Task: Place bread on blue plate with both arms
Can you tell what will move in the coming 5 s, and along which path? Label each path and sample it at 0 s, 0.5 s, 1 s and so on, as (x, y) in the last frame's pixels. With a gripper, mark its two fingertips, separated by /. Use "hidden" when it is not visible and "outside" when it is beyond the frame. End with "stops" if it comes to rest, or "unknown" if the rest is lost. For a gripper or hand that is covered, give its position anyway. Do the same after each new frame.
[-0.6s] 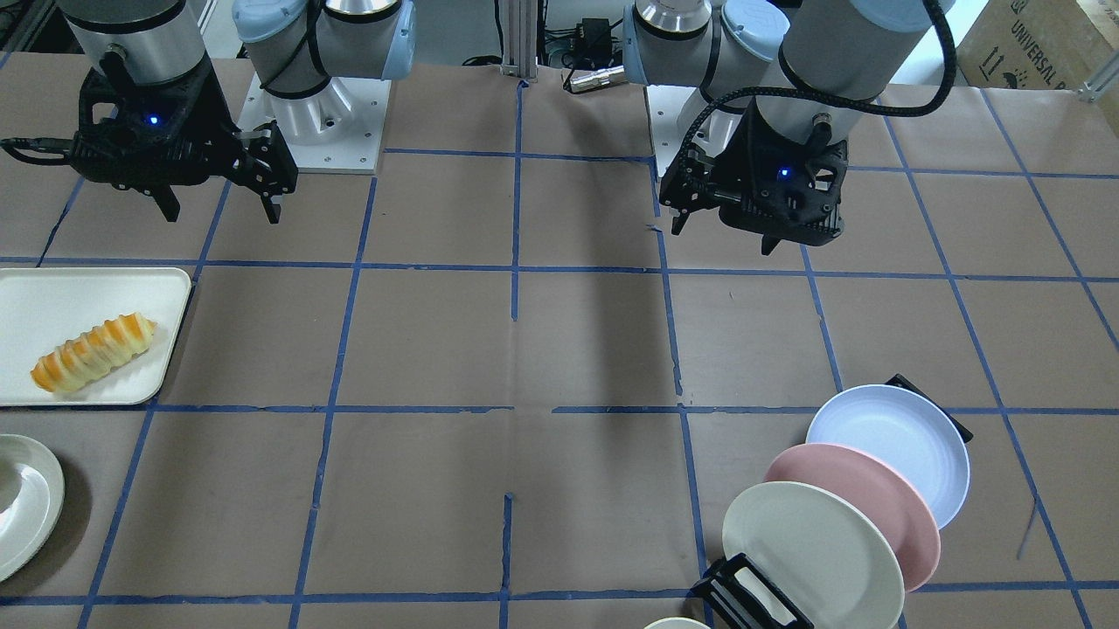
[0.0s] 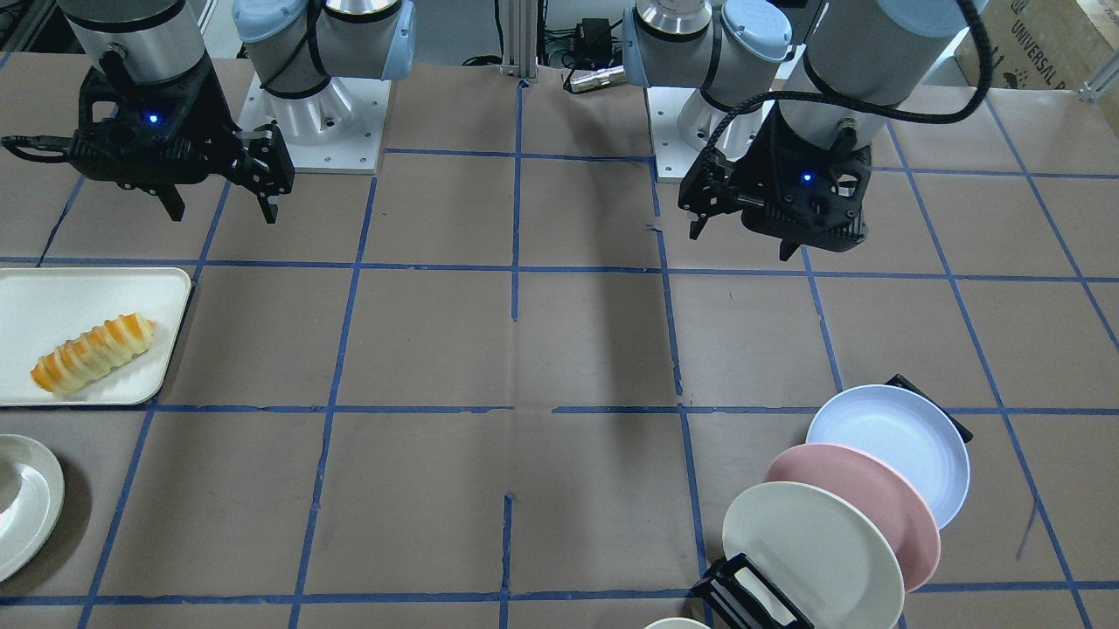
yellow striped bread roll: (93, 353) (93, 353) (93, 353) (93, 353) (93, 353) (92, 352) (91, 350) (89, 348) (64, 361) (63, 378) (73, 397)
light blue plate: (888, 456) (888, 456) (888, 456) (888, 456) (888, 456) (893, 446) (901, 432) (908, 418) (908, 331) (835, 268) (734, 220)
robot's left gripper: (788, 258)/(707, 237) (969, 308)/(892, 277) (1048, 398)/(978, 364) (1042, 501)/(980, 467) (982, 526)/(929, 494) (961, 519)/(917, 494) (951, 507)/(944, 503) (977, 471)/(974, 470) (990, 377)/(987, 376) (925, 291)/(922, 290) (754, 248)/(751, 247)
robot's right gripper: (271, 219)/(183, 217) (211, 244)/(127, 250) (123, 290)/(50, 287) (93, 337)/(32, 330) (95, 364)/(44, 356) (103, 366)/(51, 358) (104, 356)/(53, 345) (112, 349)/(67, 340) (78, 357)/(70, 356) (48, 384)/(40, 384) (121, 386)/(113, 387)

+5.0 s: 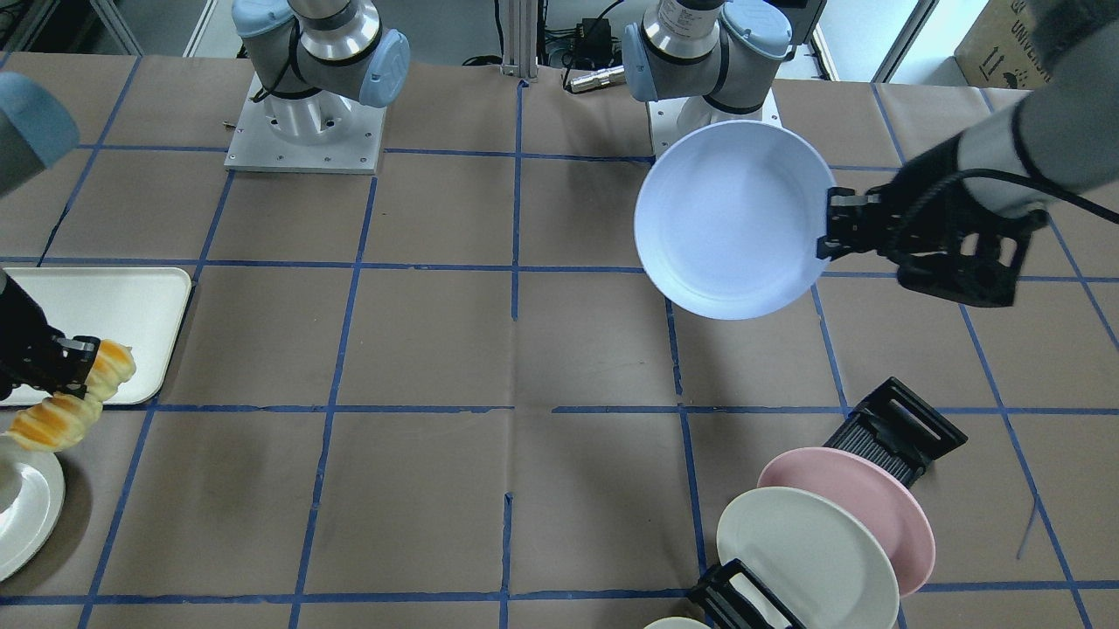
yellow striped bread roll: (73, 397) (201, 344) (304, 306) (347, 307) (401, 320) (454, 332) (492, 341) stops
light blue plate: (734, 220) (590, 247) (490, 286) (500, 346) stops
robot's left gripper: (754, 248)/(751, 247) (619, 265)/(616, 265) (561, 280)/(557, 280) (592, 285)/(534, 280) (725, 332)/(652, 316) (838, 335)/(759, 324) (867, 294)/(783, 282) (864, 284)/(782, 272) (867, 283)/(785, 274) (846, 285)/(766, 274) (824, 281)/(746, 270)
robot's right gripper: (121, 386)/(113, 387) (221, 321)/(213, 322) (320, 298)/(312, 300) (347, 299)/(339, 300) (423, 317)/(415, 318) (480, 325)/(474, 327) (493, 325)/(488, 327) (502, 322)/(496, 324) (515, 316)/(483, 329) (523, 311)/(463, 333) (464, 311)/(388, 330)

